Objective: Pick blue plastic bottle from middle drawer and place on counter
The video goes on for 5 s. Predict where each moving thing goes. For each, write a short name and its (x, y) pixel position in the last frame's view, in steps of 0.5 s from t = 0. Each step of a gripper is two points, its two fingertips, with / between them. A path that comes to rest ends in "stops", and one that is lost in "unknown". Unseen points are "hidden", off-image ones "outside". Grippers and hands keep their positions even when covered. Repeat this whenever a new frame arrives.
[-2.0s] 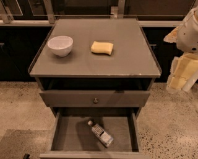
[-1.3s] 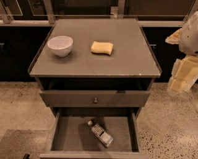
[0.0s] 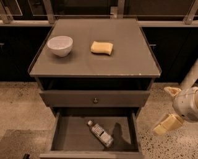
white gripper with yellow fingers: (164, 88)/(154, 131) (157, 101)/(144, 143) (141, 122)/(126, 158) (142, 122)/(125, 157) (134, 122)/(118, 153) (127, 120)/(111, 149) (126, 122)/(110, 151) (121, 118)/(105, 146) (115, 113)/(100, 142) (116, 114)/(101, 142) (114, 115)/(99, 142)

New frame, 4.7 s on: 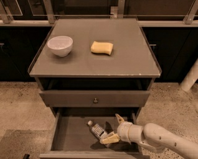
white gripper with yellow fingers: (116, 114)/(101, 142) (113, 116)/(97, 143) (111, 118)/(94, 143) (108, 120)/(91, 145) (106, 123)/(89, 147) (103, 125)/(90, 144) (101, 126)/(90, 142) (101, 127)/(91, 140) (101, 127)/(93, 138) (101, 127)/(93, 138) (104, 128)/(97, 140)

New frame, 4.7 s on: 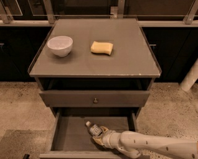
plastic bottle with blue label: (99, 134) (104, 136) (110, 139) (114, 139) (117, 133) (119, 127) (121, 122) (121, 117) (123, 103) (124, 77) (124, 56)
white gripper with yellow fingers: (101, 127)/(93, 138) (106, 129)/(99, 141) (111, 131)/(105, 145) (114, 131)/(110, 146) (116, 125)/(113, 141) (118, 119)/(116, 136) (119, 113)/(118, 132) (121, 107)/(120, 127) (123, 93)/(123, 115) (123, 66)/(125, 88) (121, 46)/(126, 66)

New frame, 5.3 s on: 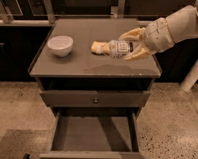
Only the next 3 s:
plastic bottle with blue label: (122, 48) (119, 45) (119, 47) (120, 53) (121, 54) (121, 56) (122, 62)
white gripper with yellow fingers: (119, 39)/(123, 58) (116, 36)/(120, 54) (116, 39)/(119, 56) (118, 44)/(119, 60) (118, 45)/(120, 62) (118, 47)/(120, 63) (118, 51)/(121, 68)

